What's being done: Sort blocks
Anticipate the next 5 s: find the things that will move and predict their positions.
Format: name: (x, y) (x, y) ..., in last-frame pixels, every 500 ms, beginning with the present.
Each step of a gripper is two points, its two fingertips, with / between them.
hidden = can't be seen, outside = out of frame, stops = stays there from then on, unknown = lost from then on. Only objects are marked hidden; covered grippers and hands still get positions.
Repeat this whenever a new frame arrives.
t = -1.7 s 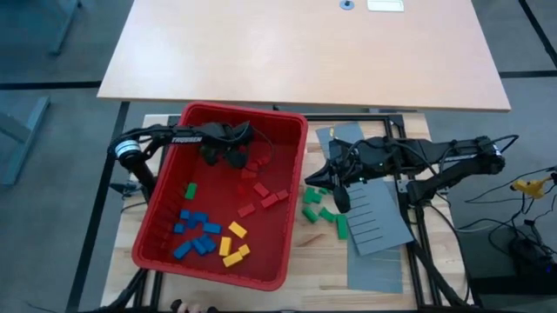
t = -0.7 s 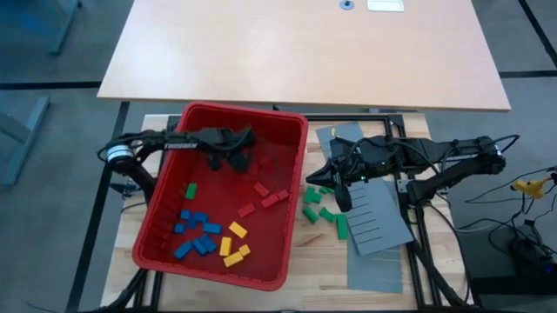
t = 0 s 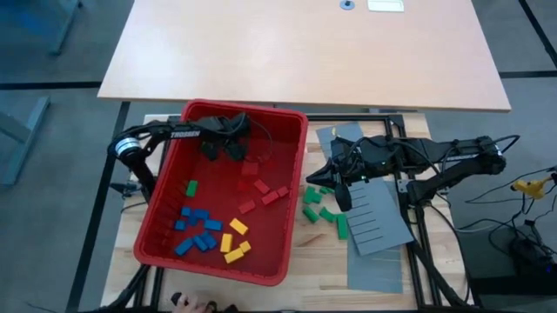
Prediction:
small green block: hidden hidden hidden hidden hidden (232, 159) (235, 159) (247, 158) (260, 157) (282, 162) (310, 171)
left gripper: (238, 157)/(211, 156) (242, 167)/(216, 166) (246, 172)/(225, 168) (249, 164)/(243, 154) (242, 163)/(238, 151) (238, 163)/(235, 151) (240, 163)/(238, 152) (250, 163)/(248, 152) (260, 163)/(258, 151) (281, 168)/(279, 155) (309, 178)/(308, 161)
right gripper: (307, 181)/(307, 178) (307, 178)/(307, 175) (306, 176)/(306, 173) (307, 176)/(307, 173) (307, 177)/(307, 175) (307, 177)/(307, 175) (308, 177)/(308, 175) (309, 177)/(309, 174) (310, 176)/(310, 173) (317, 170)/(317, 167) (328, 160)/(328, 158)

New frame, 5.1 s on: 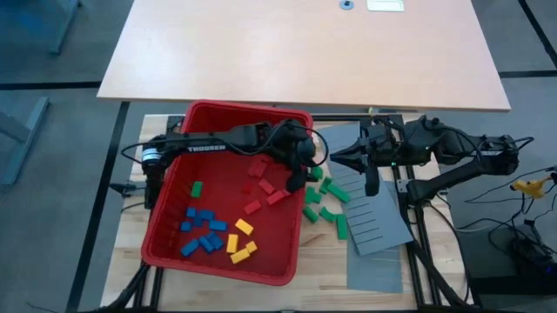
small green block: (316, 173) (317, 159) (318, 153) (319, 150) stops
left gripper: (315, 180)/(314, 163) (292, 175)/(292, 156) (277, 177)/(277, 158) (264, 180)/(264, 163) (251, 184)/(251, 168) (248, 186)/(248, 171) (247, 188)/(247, 174) stops

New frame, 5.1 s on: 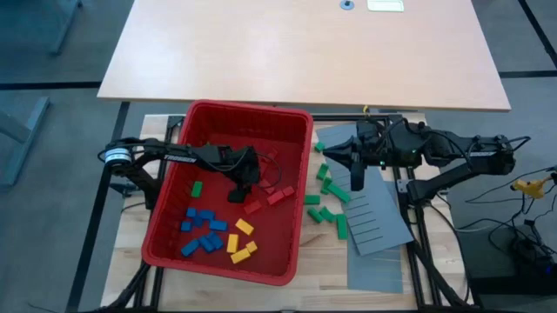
small red block: hidden hidden hidden hidden (272, 169) (295, 189) (302, 233) (305, 256) stops
left gripper: (248, 191)/(248, 178) (247, 192)/(248, 180) (246, 193)/(248, 182) (256, 179)/(256, 168) (273, 176)/(274, 163) (300, 196)/(303, 178) (307, 201)/(311, 182) (286, 189)/(289, 171) (266, 187)/(270, 171) (262, 196)/(265, 180) (258, 205)/(261, 190)
right gripper: (323, 153)/(323, 150) (323, 153)/(323, 150) (323, 153)/(323, 150) (323, 153)/(323, 150) (323, 152)/(323, 149) (324, 149)/(324, 146) (325, 147)/(325, 144) (330, 143)/(330, 141) stops

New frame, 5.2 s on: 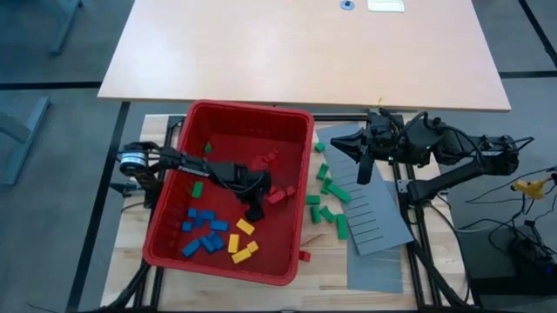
red block: hidden hidden (266, 190) (282, 191) (308, 192) (314, 204) (307, 218) stops
left gripper: (257, 209)/(259, 194) (255, 210)/(256, 199) (261, 201)/(260, 191) (281, 196)/(279, 185) (308, 199)/(306, 186) (310, 195)/(310, 180) (296, 190)/(298, 172) (286, 194)/(287, 178) (275, 198)/(275, 183) stops

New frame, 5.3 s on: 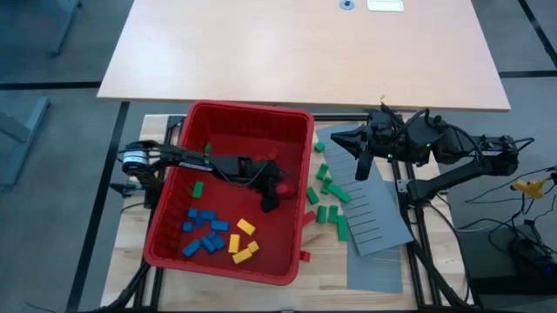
red block: (278, 191) (282, 170) (308, 174) (319, 193) (318, 205) stops
long red block: hidden hidden (259, 168) (259, 168) (259, 168) hidden (259, 168) (259, 168) (262, 170) (268, 176) (268, 177)
green cylinder block: (321, 214) (321, 214) (321, 214) (320, 215) (317, 231) (316, 242) stops
left gripper: (278, 197)/(275, 186) (278, 177)/(274, 166) (304, 181)/(300, 169) (320, 194)/(319, 179) (297, 182)/(298, 164) (273, 169)/(274, 152) (256, 160)/(260, 147) (251, 162)/(257, 151) (254, 172)/(263, 162) (255, 173)/(263, 163) (257, 178)/(264, 166)

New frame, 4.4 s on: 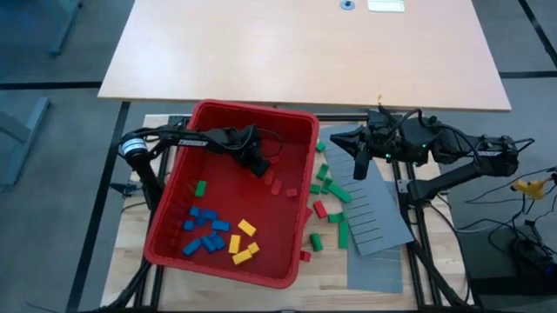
long red block: (268, 176) (268, 176) (269, 178) (269, 178) (266, 170) (292, 156) (329, 182) (334, 210) (332, 205) stops
left gripper: (256, 173)/(264, 163) (256, 175)/(263, 164) (262, 184)/(264, 171) (265, 184)/(264, 172) (265, 177)/(260, 165) (286, 165)/(281, 155) (323, 190)/(319, 180) (324, 191)/(323, 171) (301, 176)/(302, 158) (281, 165)/(283, 148) (274, 165)/(275, 149)

